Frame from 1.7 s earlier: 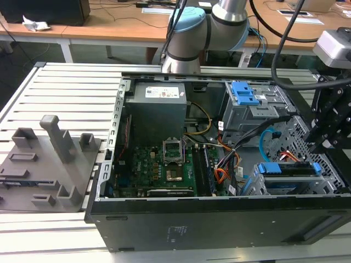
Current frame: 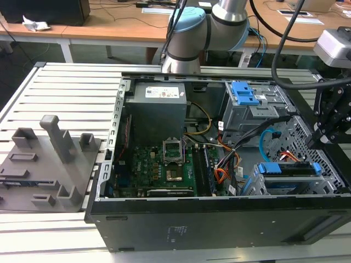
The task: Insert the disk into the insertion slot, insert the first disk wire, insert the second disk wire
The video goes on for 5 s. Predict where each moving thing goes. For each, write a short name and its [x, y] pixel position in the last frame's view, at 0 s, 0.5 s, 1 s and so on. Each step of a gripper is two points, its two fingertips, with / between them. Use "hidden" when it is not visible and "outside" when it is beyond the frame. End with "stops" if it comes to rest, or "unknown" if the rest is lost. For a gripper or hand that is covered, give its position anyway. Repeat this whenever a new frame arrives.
gripper: [311, 146]/[311, 146] [303, 146]/[303, 146] [297, 149]/[297, 149] [295, 149]/[295, 150] [295, 149]/[295, 150] [295, 149]/[295, 150] [292, 143]/[298, 156] [294, 141]/[301, 157] [294, 137]/[301, 151] [292, 133]/[299, 148] [290, 130]/[297, 144]

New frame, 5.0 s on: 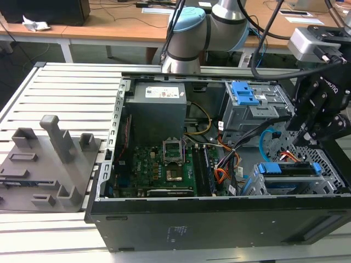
gripper: [290, 130]/[297, 144] [289, 129]/[295, 143] [287, 127]/[293, 141] [277, 127]/[284, 140] [271, 128]/[277, 141] [270, 128]/[276, 141] [272, 134]/[273, 136] [272, 134]/[274, 136] [274, 137]/[275, 139] [276, 141]/[277, 144] [277, 143]/[278, 146]

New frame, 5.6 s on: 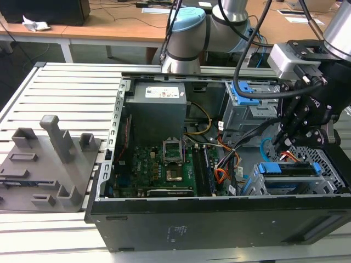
blue SATA data cable: [268, 148] [268, 149] [268, 150] [268, 151] [268, 151] [270, 151] [271, 152] [274, 152] [276, 153] stops
gripper: [277, 145]/[278, 148] [277, 147]/[278, 149] [276, 148]/[277, 151] [275, 150]/[277, 153] [276, 152]/[277, 155] [279, 153]/[280, 156] [282, 157]/[283, 160] [285, 158]/[286, 161] [288, 158]/[290, 161] [290, 159]/[291, 162] [290, 161]/[291, 164]

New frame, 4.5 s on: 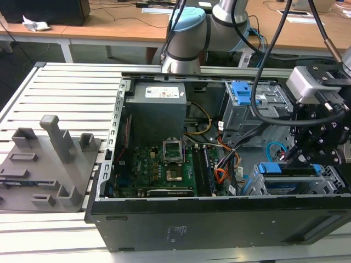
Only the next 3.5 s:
gripper: [290, 159]/[291, 162] [290, 161]/[291, 164] [289, 162]/[291, 165] [289, 163]/[290, 166] [291, 157]/[295, 163] [299, 152]/[299, 152] [292, 152]/[292, 152] [288, 152]/[288, 152]

